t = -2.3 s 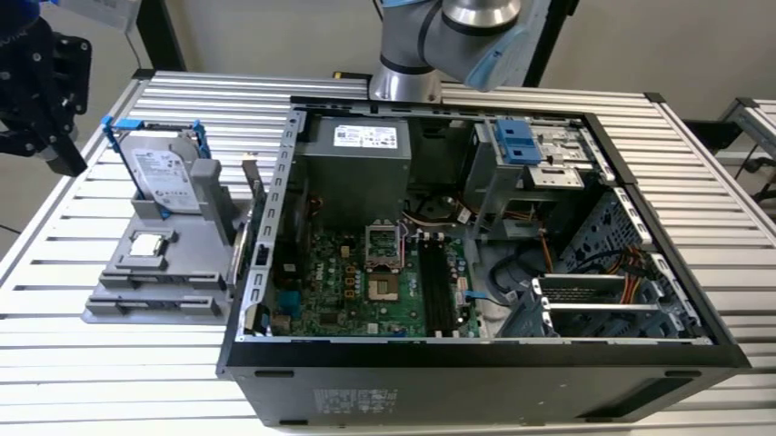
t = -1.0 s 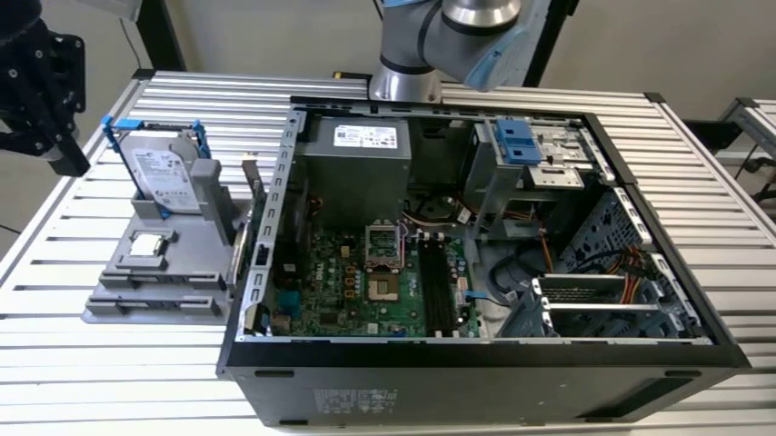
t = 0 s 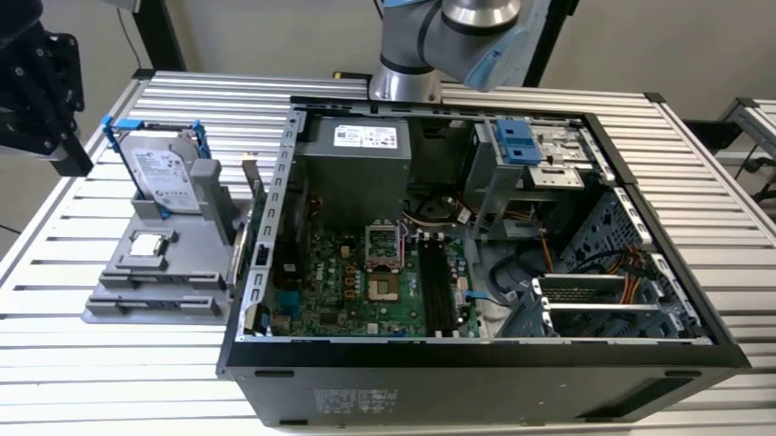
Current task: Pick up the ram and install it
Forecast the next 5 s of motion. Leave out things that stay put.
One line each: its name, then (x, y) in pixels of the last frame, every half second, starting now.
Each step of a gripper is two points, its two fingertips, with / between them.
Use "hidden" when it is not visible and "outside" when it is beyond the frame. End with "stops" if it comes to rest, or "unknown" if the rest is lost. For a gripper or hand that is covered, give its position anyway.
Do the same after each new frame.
gripper: (78, 168)/(78, 168) (79, 167)/(79, 167) (80, 165)/(80, 165) (81, 164)/(81, 164) (81, 163)/(81, 163) (81, 163)/(81, 163) (84, 151)/(74, 170) (90, 119)/(55, 190) (92, 121)/(55, 192) stops

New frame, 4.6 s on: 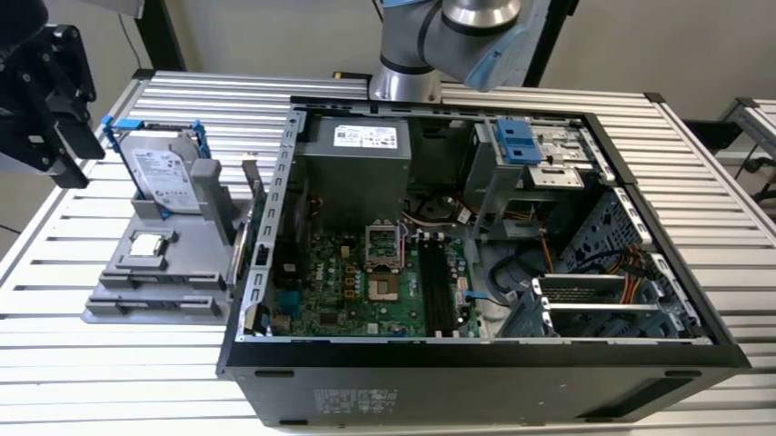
gripper: (96, 124)/(55, 195) (97, 125)/(55, 196) (99, 130)/(59, 201) (103, 136)/(63, 206) (105, 140)/(68, 209) (107, 143)/(70, 211) (107, 143)/(70, 212) (108, 144)/(71, 212) (109, 146)/(73, 215) (111, 149)/(75, 217) (112, 152)/(76, 220)

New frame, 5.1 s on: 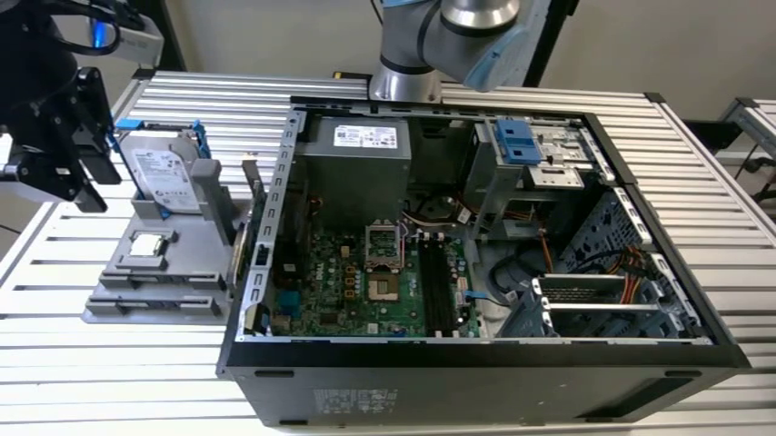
gripper: (112, 152)/(77, 220) (112, 153)/(77, 221) (112, 153)/(77, 221) (114, 155)/(79, 223) (115, 158)/(80, 226) (116, 160)/(82, 228) (117, 162)/(84, 230) (119, 164)/(85, 232) (120, 167)/(87, 234) stops

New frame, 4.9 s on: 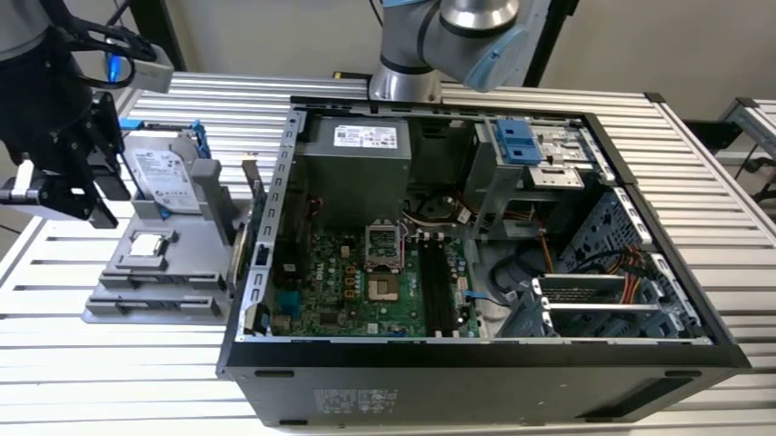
gripper: (122, 170)/(89, 237) (123, 172)/(91, 239) (124, 174)/(92, 241) (125, 176)/(93, 243) (126, 178)/(95, 245) (127, 180)/(96, 246) (127, 181)/(97, 248) (128, 182)/(97, 248) stops

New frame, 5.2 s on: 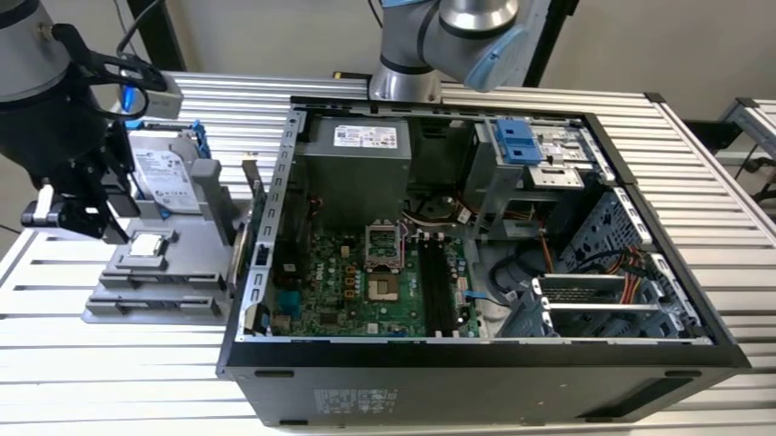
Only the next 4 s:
gripper: (131, 188)/(101, 254) (132, 190)/(103, 256) (133, 192)/(104, 258) (134, 194)/(106, 260) (135, 196)/(107, 261) (136, 198)/(108, 263) (138, 201)/(110, 266) (139, 207)/(112, 273) (138, 217)/(111, 284)

